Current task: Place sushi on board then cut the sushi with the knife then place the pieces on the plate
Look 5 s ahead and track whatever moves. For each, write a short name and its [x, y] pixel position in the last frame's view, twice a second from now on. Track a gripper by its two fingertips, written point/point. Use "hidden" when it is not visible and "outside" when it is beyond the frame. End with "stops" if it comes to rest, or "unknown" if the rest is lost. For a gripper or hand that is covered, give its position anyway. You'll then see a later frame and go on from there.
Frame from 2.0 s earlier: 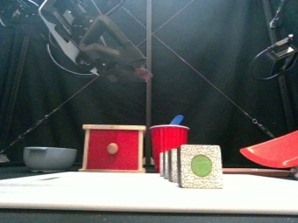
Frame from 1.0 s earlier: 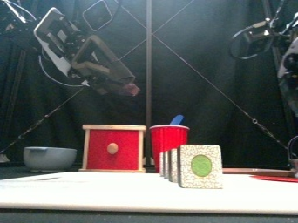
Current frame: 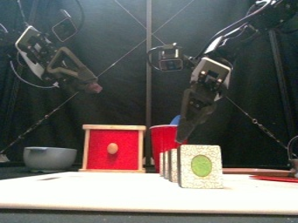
sushi piece with red centre: [171, 164] [171, 164] [171, 152] [208, 138] hidden hidden hidden hidden hidden hidden hidden
sushi piece with dark green wrap: [177, 165] [177, 165] [177, 165] [177, 165] [177, 165] [177, 165] [177, 165] [177, 165] [169, 164] [169, 170] [169, 170]
robot's left gripper: [95, 83]/[86, 70] [94, 86]/[87, 73] [93, 89]/[85, 76] [92, 90]/[85, 77] [91, 91]/[84, 78] [91, 92]/[83, 79] [89, 94]/[82, 81] [89, 94]/[82, 82] [87, 96]/[80, 84] stops
robot's right gripper: [180, 124]/[179, 131] [176, 143]/[176, 146] [175, 137]/[176, 140] [208, 125]/[211, 128] [205, 138]/[212, 141] [207, 152]/[217, 156] [206, 132]/[215, 137] [196, 114]/[190, 123] [186, 138]/[181, 140] [174, 134]/[171, 137] [167, 136]/[169, 142]

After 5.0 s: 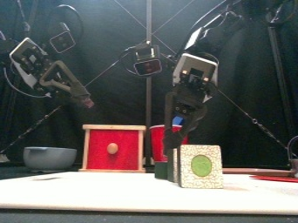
sushi piece with dark green wrap: [169, 170] [169, 170] [174, 170] [177, 170] hidden [225, 144] [229, 154] [233, 165] stops
robot's right gripper: [167, 137]/[168, 143] [164, 142]/[167, 147] [165, 148]/[168, 150] [172, 160]/[174, 159] [189, 139]/[190, 139] [224, 138]/[227, 139] [224, 154]/[233, 155] [214, 134]/[222, 138] [210, 99]/[197, 110] [202, 112]/[186, 120] [198, 131]/[182, 135]

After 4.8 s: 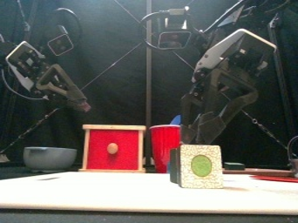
sushi piece with dark green wrap: [234, 167] [234, 167] [234, 167] [234, 167] [228, 167] [221, 167] stops
sushi piece with red centre: [187, 165] [184, 165] [200, 145] [237, 147] [250, 157] [255, 165] stops
sushi piece with green centre: [200, 166] [200, 166] [200, 166] [200, 166] [200, 166] [200, 166] [200, 166] [199, 166] [198, 166] [202, 165] [215, 162]
robot's right gripper: [202, 123]/[186, 128] [193, 142]/[179, 142] [196, 126]/[189, 127] [237, 134]/[235, 133] [244, 150]/[247, 150] [244, 149]/[251, 150] [226, 90]/[222, 104] [220, 85]/[202, 108] [210, 122]/[194, 135] [202, 136]/[194, 142] [216, 122]/[217, 126]

